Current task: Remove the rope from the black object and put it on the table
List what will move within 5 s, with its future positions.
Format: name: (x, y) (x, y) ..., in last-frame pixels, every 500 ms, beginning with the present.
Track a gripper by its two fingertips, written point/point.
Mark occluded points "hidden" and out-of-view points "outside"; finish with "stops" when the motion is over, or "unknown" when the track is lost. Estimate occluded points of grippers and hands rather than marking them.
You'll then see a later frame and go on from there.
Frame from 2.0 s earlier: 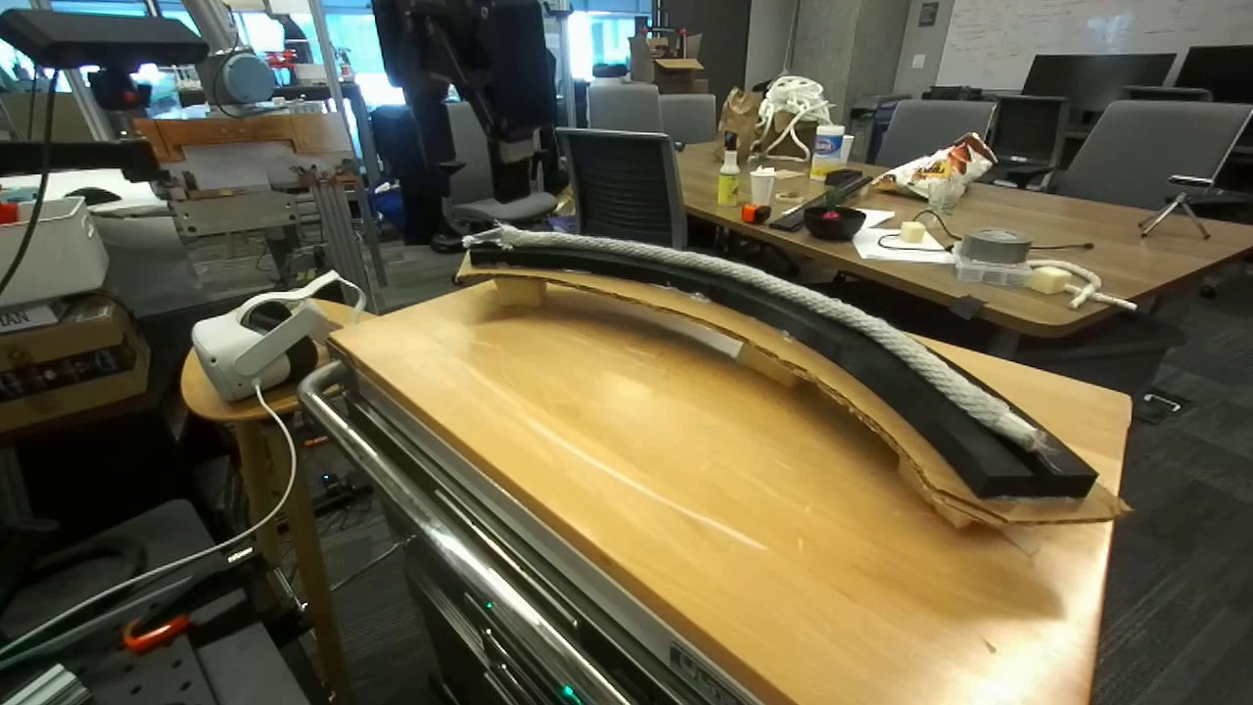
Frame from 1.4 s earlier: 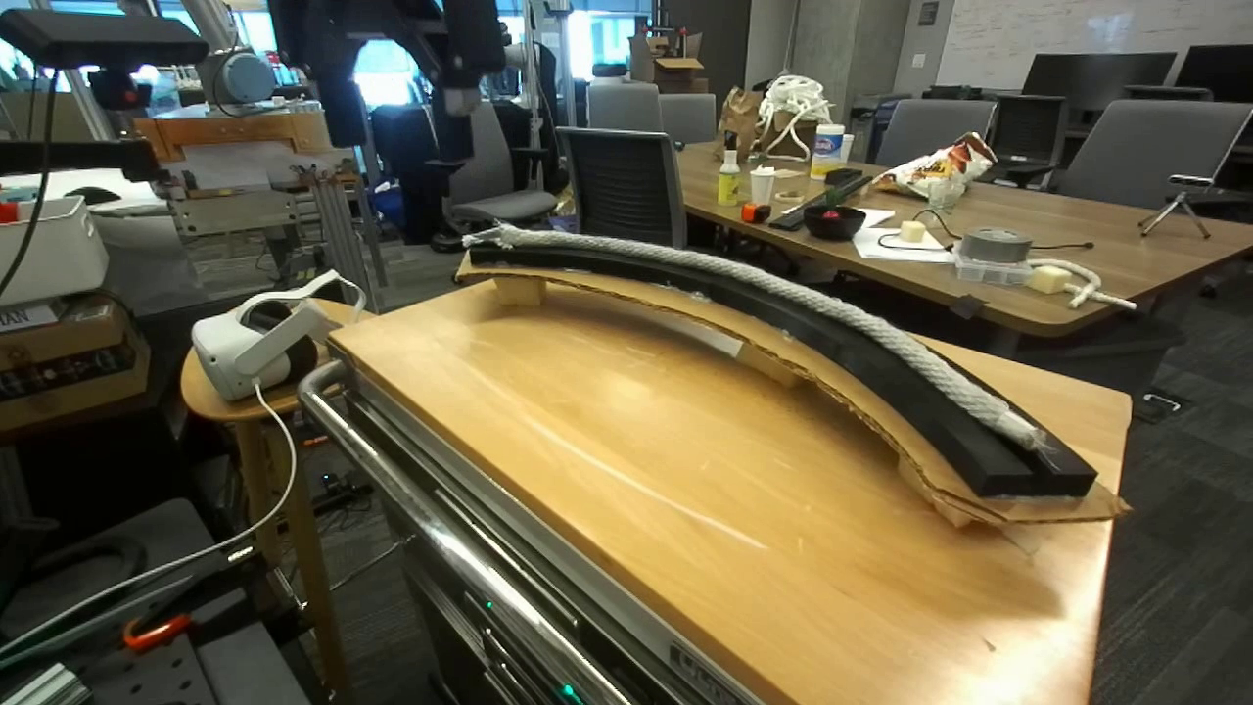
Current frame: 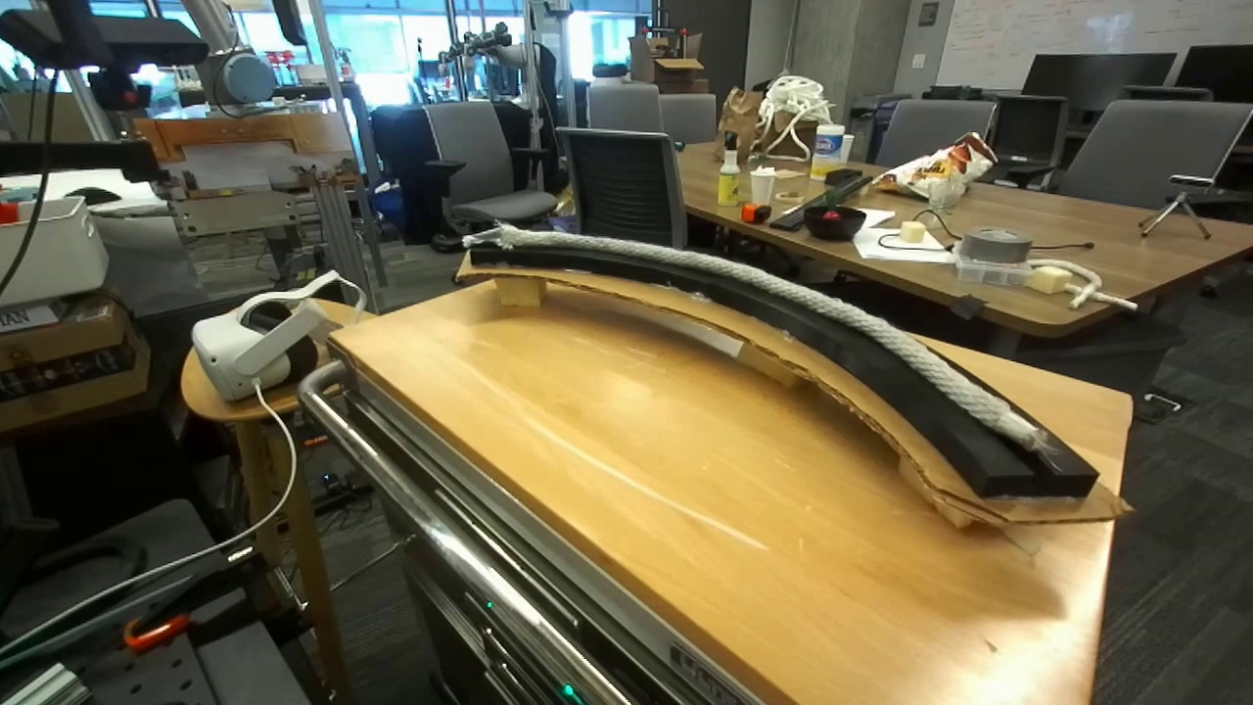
white rope: (783, 290) (783, 290) (783, 290) (783, 290) (783, 290) (783, 290) (783, 290) (787, 290) (779, 286) (734, 275) (696, 273)
gripper: (295, 37)/(106, 55) (329, 45)/(155, 66) (469, 35)/(377, 61) (524, 98)/(472, 105) (548, 110)/(498, 109) (549, 168)/(507, 175) (542, 233)/(513, 241) (531, 245)/(525, 247) (520, 236)/(516, 237) (464, 241)/(459, 241) (435, 316)/(430, 316)

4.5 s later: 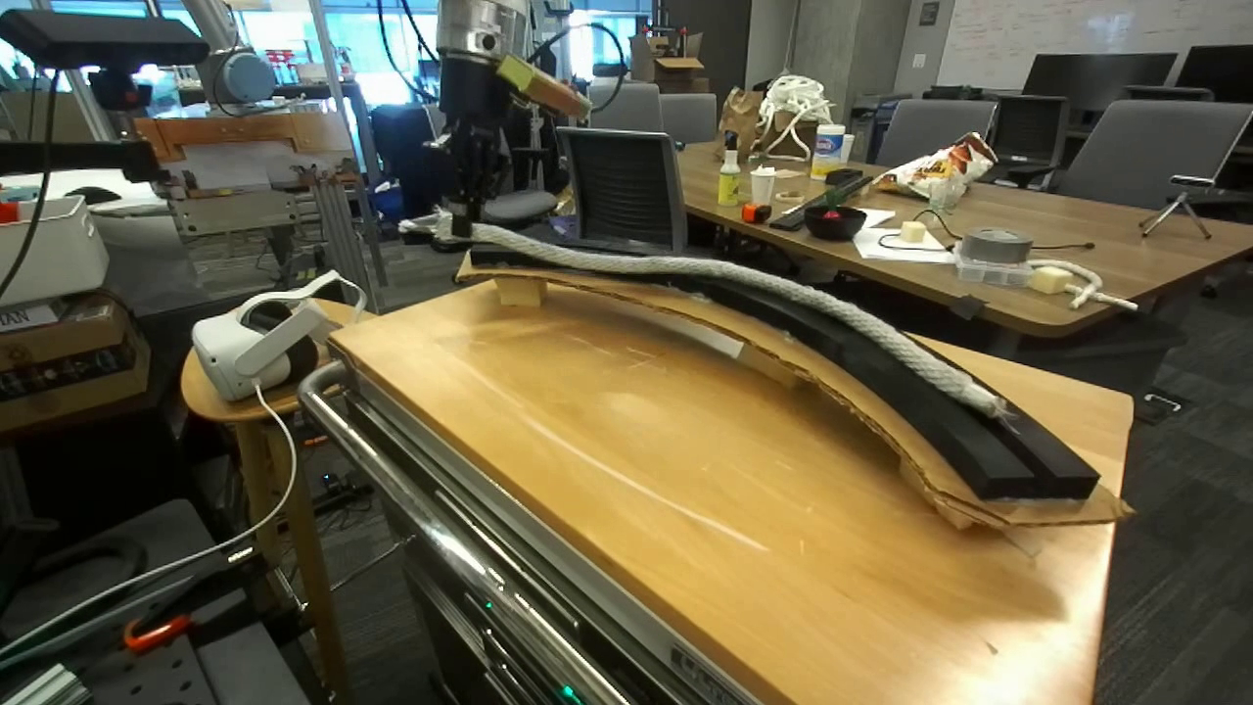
white rope: (738, 276) (697, 273) (686, 276) stops
gripper: (469, 238)/(464, 238) (436, 312)/(430, 312) (457, 313)/(436, 314) (483, 260)/(421, 273) (520, 230)/(454, 249) (614, 199)/(558, 235) (680, 168)/(621, 212) (736, 147)/(686, 194) (864, 192)/(802, 239) (861, 210)/(794, 256) (871, 274)/(789, 310)

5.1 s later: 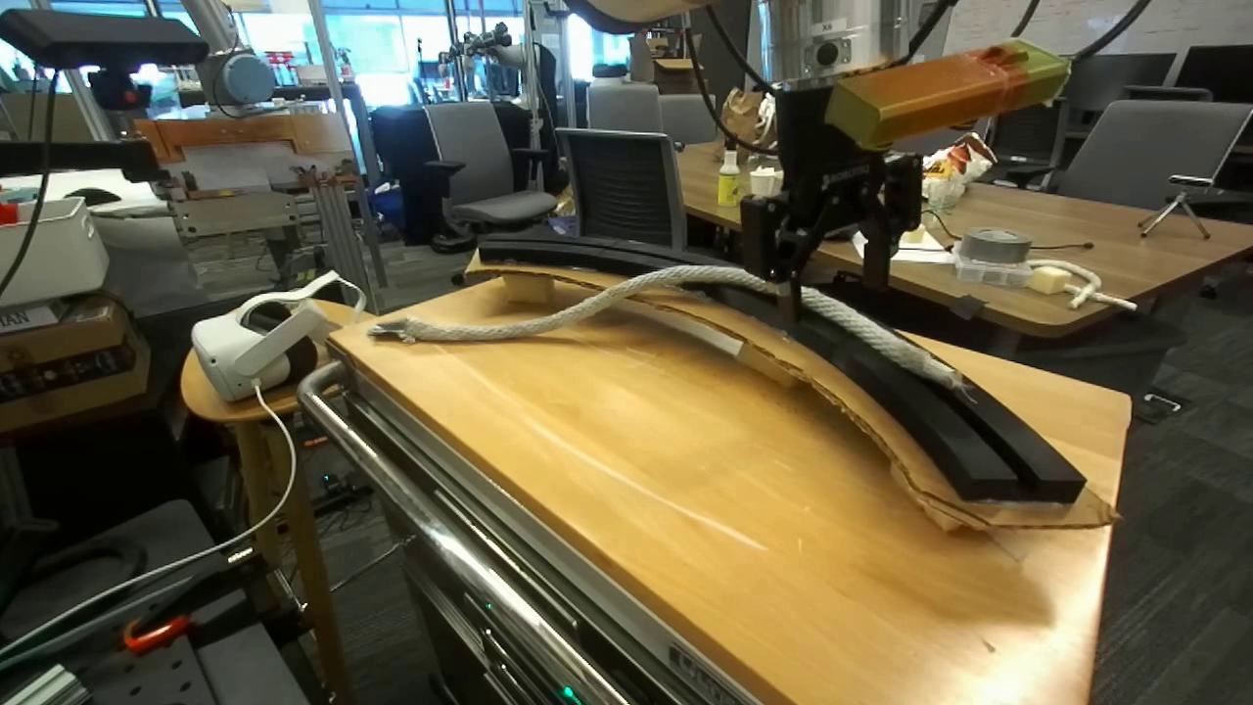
white rope: (683, 276) (683, 276) (683, 276) (692, 282) (697, 286) (697, 286) (697, 286) (698, 286) (701, 288) (705, 292) (713, 342)
gripper: (873, 289)/(793, 320) (869, 324)/(837, 335) (868, 333)/(854, 337) (887, 328)/(882, 330) (891, 302)/(889, 302) (908, 295)/(849, 313) (925, 316)/(832, 340) (910, 345)/(863, 357) (894, 351)/(882, 354) (899, 340)/(887, 343) (894, 320)/(881, 325)

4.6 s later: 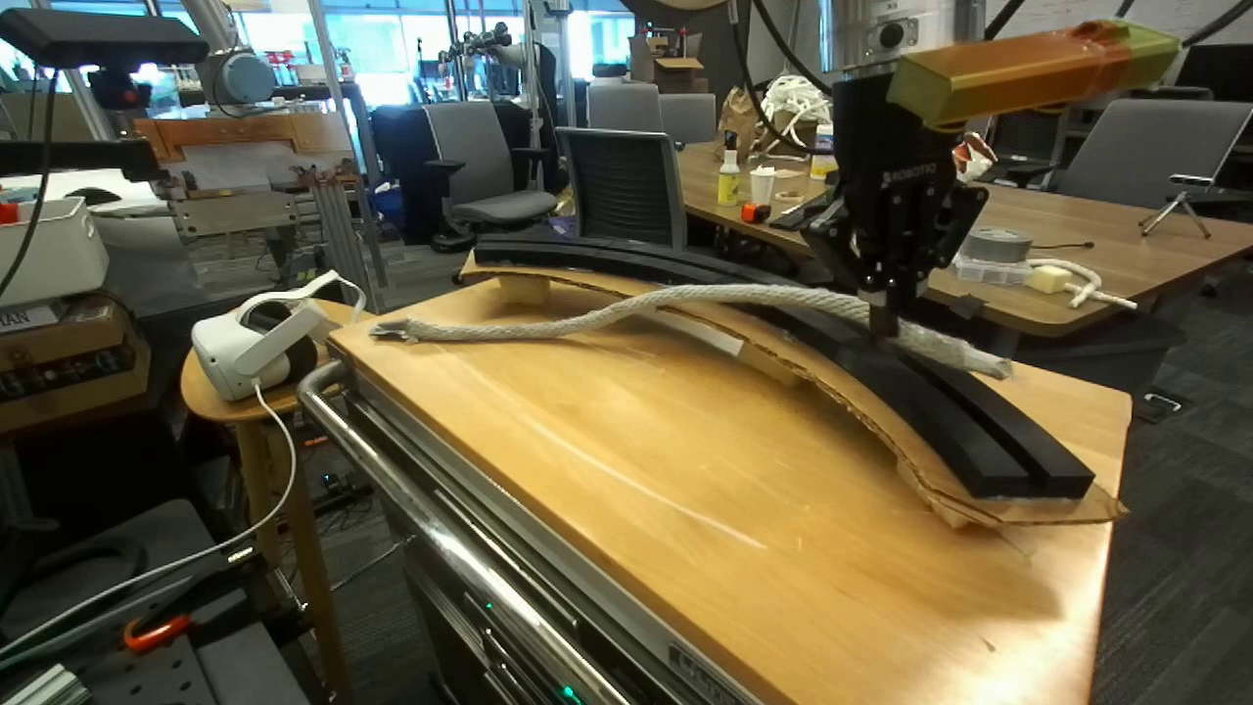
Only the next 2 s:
white rope: (707, 294) (714, 354) (676, 358) (635, 358) (593, 358)
gripper: (899, 333)/(887, 337) (882, 332)/(868, 337) (728, 453)/(715, 458) (670, 479)/(658, 484) (745, 462)/(667, 507)

